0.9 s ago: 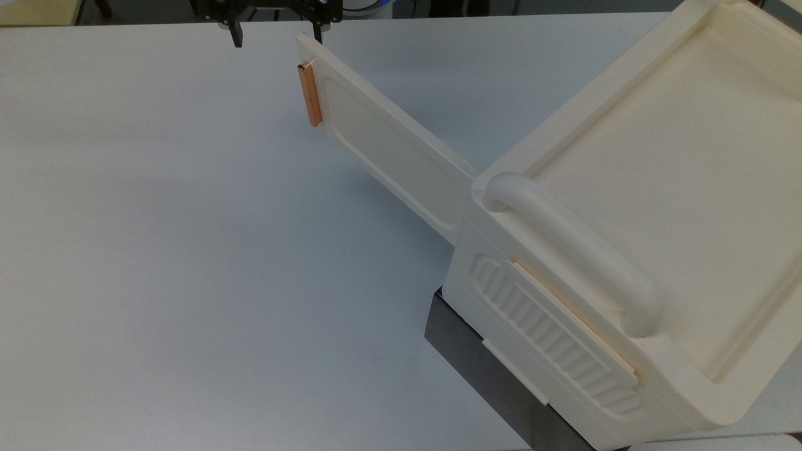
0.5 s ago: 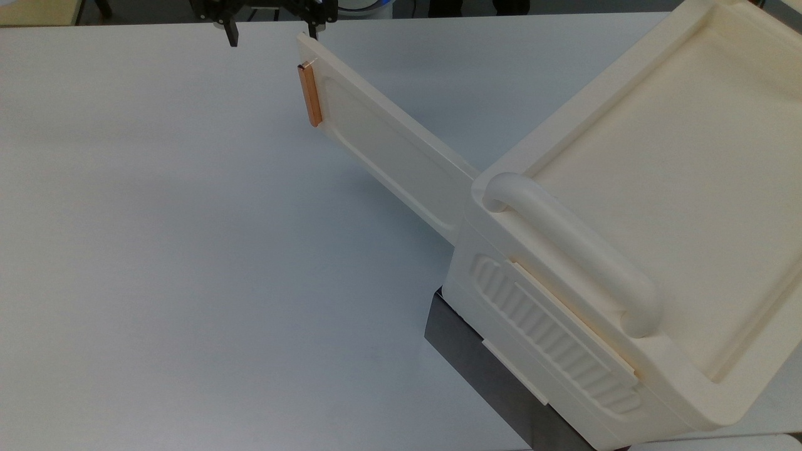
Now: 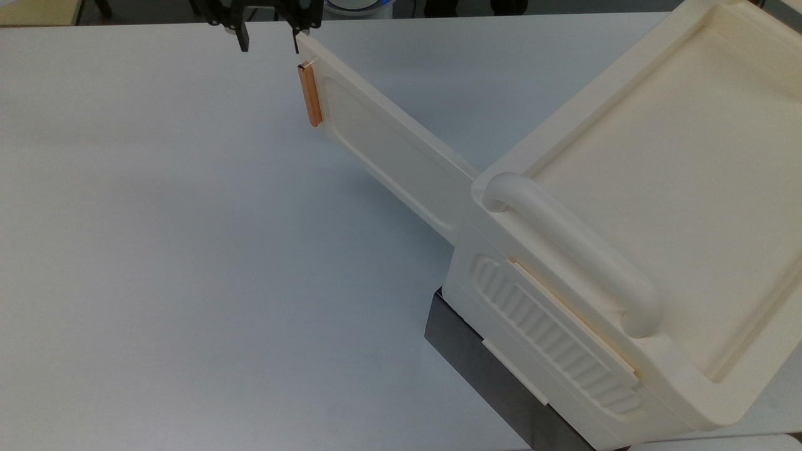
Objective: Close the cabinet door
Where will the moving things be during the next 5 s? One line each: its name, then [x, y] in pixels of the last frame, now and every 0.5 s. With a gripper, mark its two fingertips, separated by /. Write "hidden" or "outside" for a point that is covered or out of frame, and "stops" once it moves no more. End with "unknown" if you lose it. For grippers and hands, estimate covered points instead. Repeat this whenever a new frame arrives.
white cabinet door with copper handle: [390, 144] [390, 144] [390, 144] [390, 144] [418, 140] [467, 132] hidden hidden hidden hidden hidden
gripper: [246, 45]/[302, 47] [270, 50]/[271, 50] [242, 60]/[243, 60] [225, 79]/[226, 79] [311, 95]/[311, 94] [458, 78]/[459, 78] [487, 82]/[488, 82] [467, 96]/[468, 96] [357, 84]/[358, 84] [277, 62]/[300, 65] [246, 52]/[318, 63]

